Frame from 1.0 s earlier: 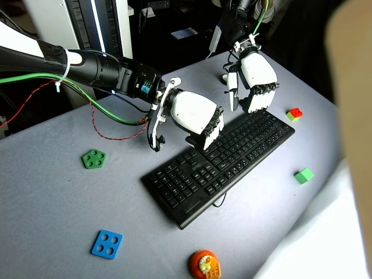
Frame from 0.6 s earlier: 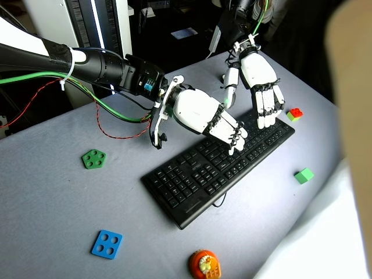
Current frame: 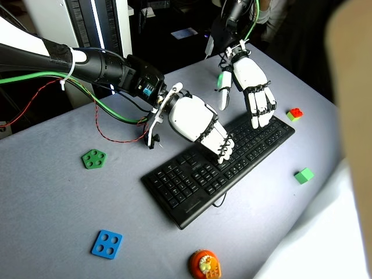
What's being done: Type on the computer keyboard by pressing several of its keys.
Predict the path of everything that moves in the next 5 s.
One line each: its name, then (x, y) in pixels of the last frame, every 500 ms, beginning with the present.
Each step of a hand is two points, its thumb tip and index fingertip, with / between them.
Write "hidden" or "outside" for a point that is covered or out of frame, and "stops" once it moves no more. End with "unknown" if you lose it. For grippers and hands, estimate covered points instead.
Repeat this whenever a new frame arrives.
right robot hand: (222, 109)/(255, 128) (219, 112)/(252, 129) (221, 115)/(253, 132) (222, 116)/(249, 132) (222, 116)/(247, 133) (223, 117)/(249, 133) (225, 118)/(252, 133) (230, 120)/(257, 135) (234, 122)/(262, 137) (235, 125)/(267, 138) (241, 126)/(273, 138)

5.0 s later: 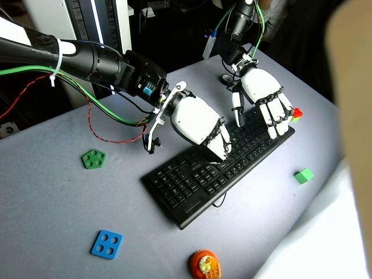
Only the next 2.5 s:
left robot hand: (206, 132)/(230, 151) (198, 141)/(224, 162) (193, 147)/(220, 168) (191, 148)/(220, 170) (191, 147)/(212, 168) (189, 147)/(214, 161)
right robot hand: (241, 126)/(273, 138) (239, 127)/(273, 139) (229, 125)/(265, 141) (222, 119)/(258, 142) (223, 97)/(251, 124) (214, 91)/(236, 106)

